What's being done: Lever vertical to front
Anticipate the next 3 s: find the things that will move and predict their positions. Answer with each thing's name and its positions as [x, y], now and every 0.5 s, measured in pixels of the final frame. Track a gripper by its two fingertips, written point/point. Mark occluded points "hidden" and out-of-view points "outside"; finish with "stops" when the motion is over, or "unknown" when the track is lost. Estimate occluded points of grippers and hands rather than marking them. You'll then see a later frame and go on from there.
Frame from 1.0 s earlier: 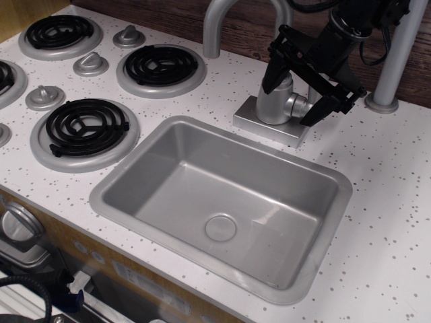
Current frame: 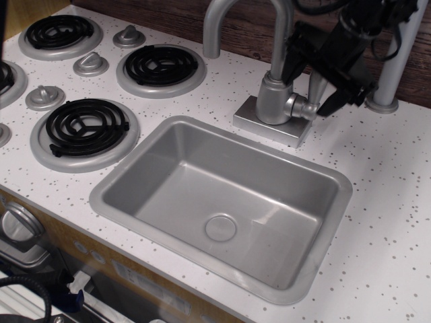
silver faucet lever: [315, 90] [315, 90] [315, 90] [312, 96] [304, 112] [301, 120] [300, 122]
black robot gripper: [286, 83]/[320, 114] [294, 69]/[325, 101] [300, 70]/[321, 92] [298, 84]/[317, 101] [283, 118]/[302, 133] [268, 126]/[297, 146] [259, 120]/[299, 149]

